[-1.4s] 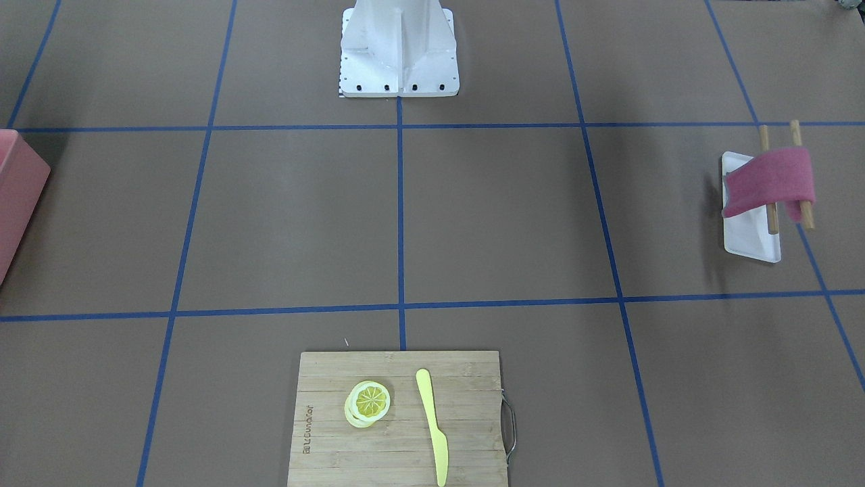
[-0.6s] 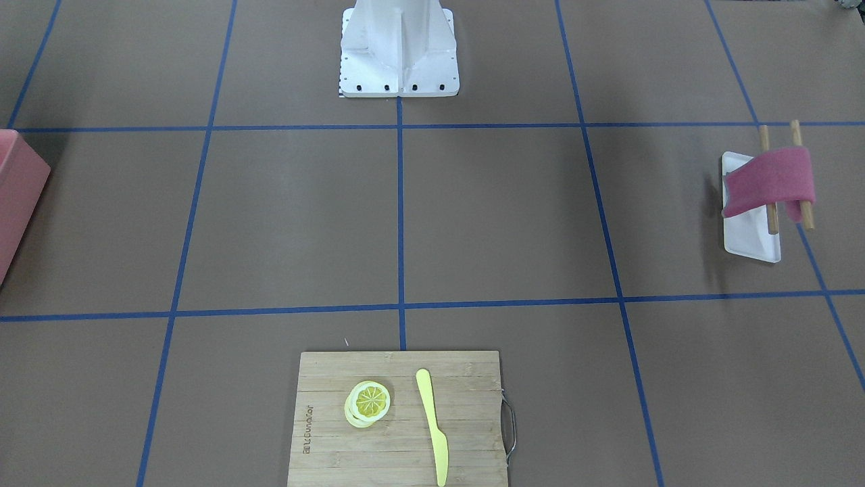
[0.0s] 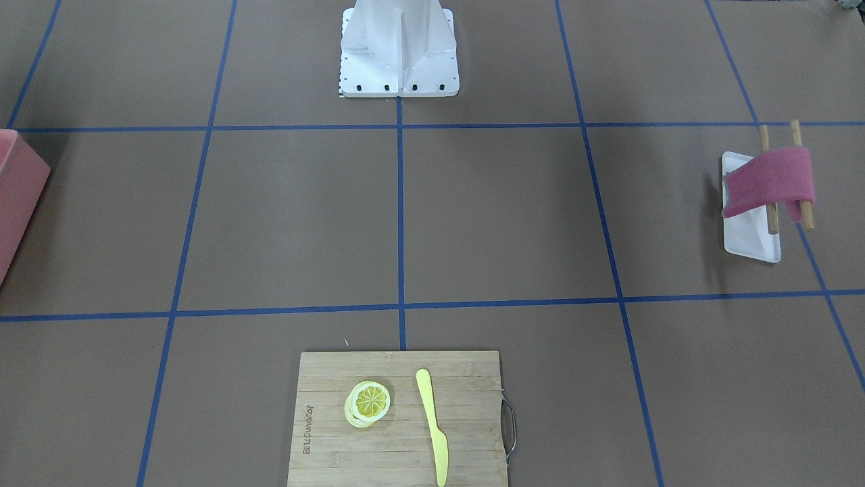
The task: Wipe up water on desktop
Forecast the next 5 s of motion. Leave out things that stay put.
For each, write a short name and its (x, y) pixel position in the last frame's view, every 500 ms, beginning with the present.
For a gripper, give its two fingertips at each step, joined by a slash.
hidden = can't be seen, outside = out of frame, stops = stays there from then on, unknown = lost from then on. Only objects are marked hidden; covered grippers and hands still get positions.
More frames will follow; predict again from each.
pink cloth: (769, 181) (769, 181) (769, 181) (769, 181) (769, 181) (769, 181) (769, 181) (769, 184) (771, 195) (773, 207) (760, 221)
robot's left gripper: outside outside outside outside/(836, 174) (838, 192)/(795, 180) (821, 195)/(795, 187) (812, 194)/(799, 190) (810, 194)/(802, 192) (806, 188)/(805, 188) (836, 186)/(835, 186) (802, 217)/(801, 217)

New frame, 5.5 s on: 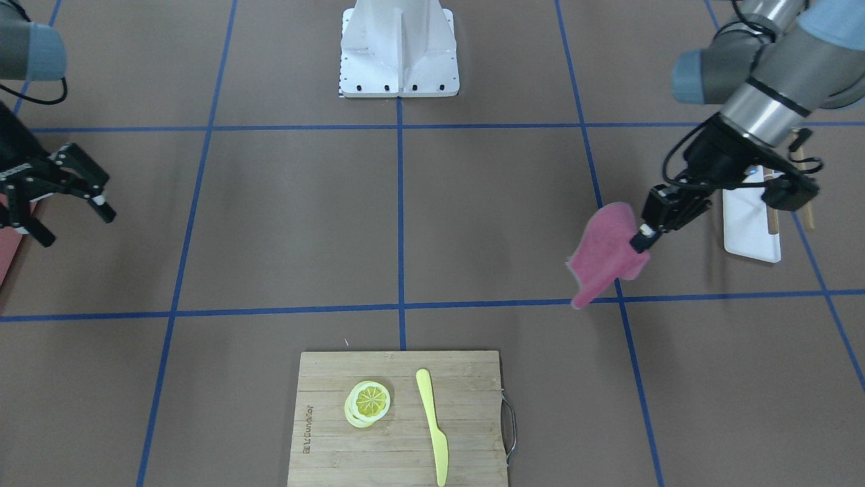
pink cloth: (605, 253) (523, 230) (440, 206) (371, 184) (368, 167) (365, 150) (365, 146) (365, 144) (364, 146) (355, 159) (343, 175)
robot's left gripper: (635, 249)/(634, 249) (496, 242)/(495, 242) (420, 209)/(419, 209) (386, 177)/(385, 177) (382, 145)/(381, 145) (386, 140)/(385, 141) (388, 141)/(387, 141) (386, 132)/(385, 132) (388, 133)/(387, 134) (427, 151)/(415, 152) (515, 182)/(478, 184)
robot's right gripper: (114, 221)/(56, 244) (268, 192)/(214, 221) (358, 164)/(307, 190) (367, 167)/(320, 186) (367, 170)/(324, 187) (364, 174)/(335, 185) (364, 173)/(337, 184) (361, 176)/(338, 185) (351, 181)/(343, 184) (348, 181)/(346, 182) (336, 193)/(335, 193)

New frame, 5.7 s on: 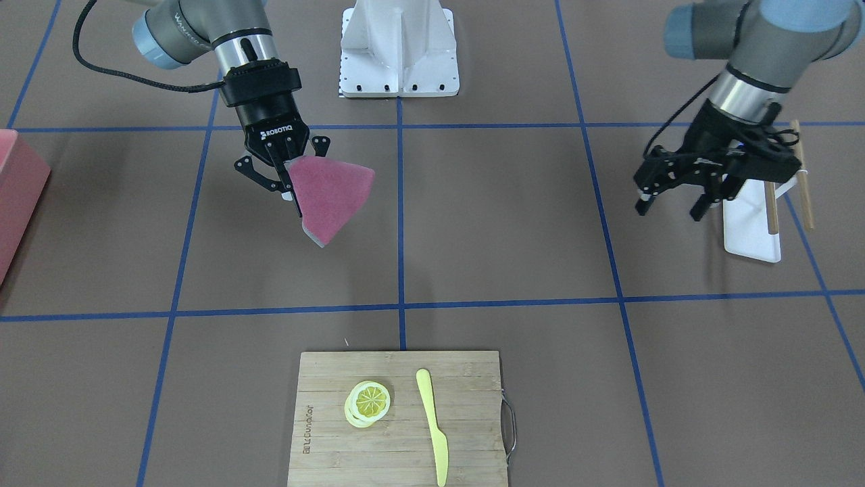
pink cloth: (328, 196) (302, 200) (275, 205) (232, 232) (185, 267) (208, 283) (254, 290) (301, 268) (348, 247) (312, 220) (258, 204)
robot's left gripper: (687, 219)/(636, 213) outside/(828, 221) outside outside stops
robot's right gripper: (307, 217)/(305, 217) (300, 214)/(298, 214) (253, 207)/(251, 207) (201, 245)/(199, 245) (135, 265)/(133, 265) (133, 298)/(131, 298) (222, 289)/(220, 289) (324, 262)/(323, 262) (344, 242)/(342, 242) (276, 200)/(275, 200) (212, 181)/(210, 181)

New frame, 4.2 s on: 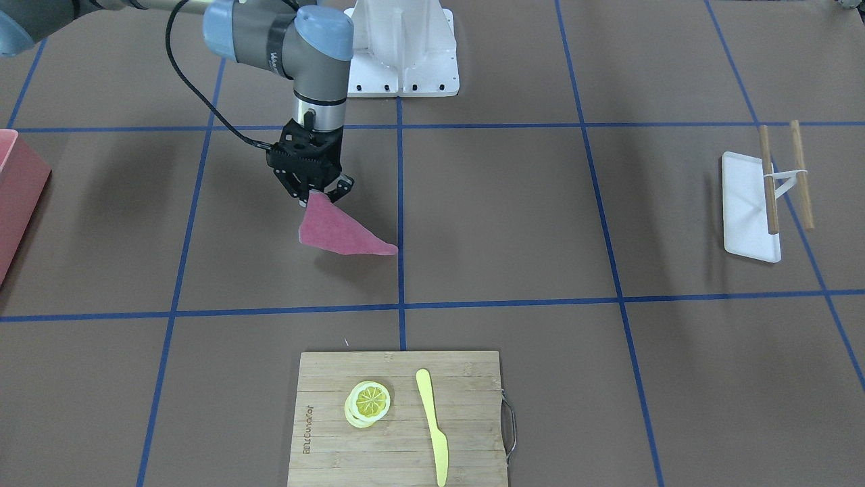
pink cloth: (339, 229) (285, 212) (233, 196) (282, 203) (330, 209) (372, 200) (338, 205) (260, 222) (235, 232) (306, 229) (369, 225)
robot's right gripper: (313, 221)/(311, 221) (243, 189)/(242, 189) (187, 182)/(185, 181) (187, 211)/(186, 211) (291, 215)/(289, 215) (373, 189)/(372, 189) (312, 203)/(310, 203) (211, 216)/(210, 216) (178, 229)/(176, 228) (285, 224)/(283, 224) (367, 213)/(365, 213)

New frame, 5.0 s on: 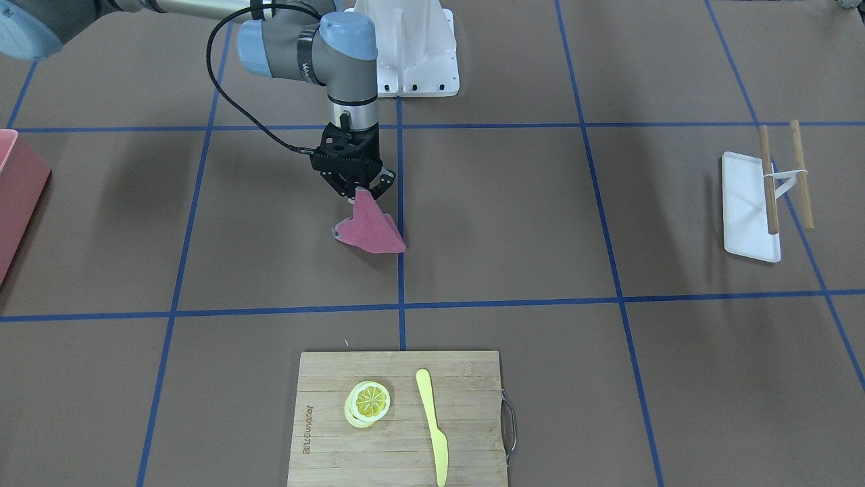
pink cloth: (370, 227) (352, 200) (294, 183) (145, 190) hidden hidden hidden hidden hidden hidden hidden
robot's right gripper: (361, 215)/(360, 215) (378, 191)/(377, 191) (278, 166)/(277, 165) (127, 175)/(125, 175) outside outside outside outside outside outside outside

